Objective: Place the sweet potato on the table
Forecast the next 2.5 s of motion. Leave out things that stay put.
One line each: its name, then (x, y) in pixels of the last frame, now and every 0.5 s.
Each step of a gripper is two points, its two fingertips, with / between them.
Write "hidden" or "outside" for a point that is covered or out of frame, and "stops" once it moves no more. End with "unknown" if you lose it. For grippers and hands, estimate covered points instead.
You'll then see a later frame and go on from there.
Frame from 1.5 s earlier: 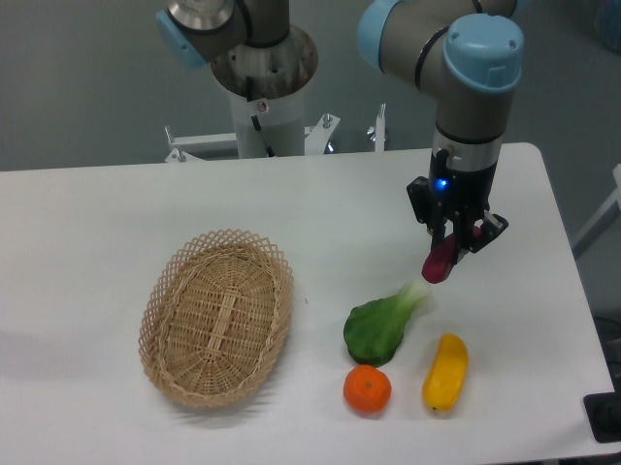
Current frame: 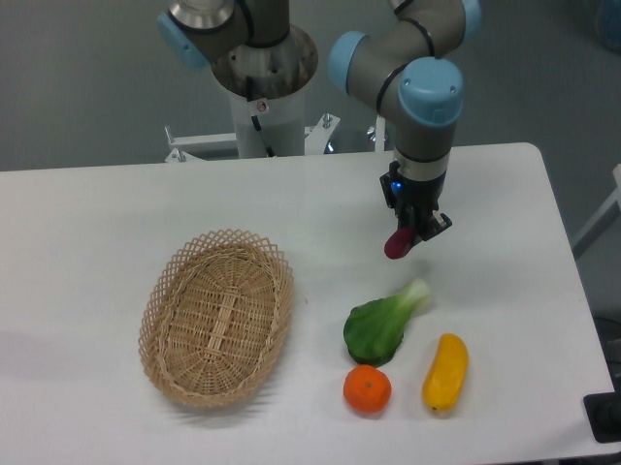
gripper: (410, 242)/(403, 236) (409, 235)/(403, 228) (402, 240)/(394, 230) (415, 249)/(391, 222) (445, 251)/(409, 219) (499, 254)/(449, 230)

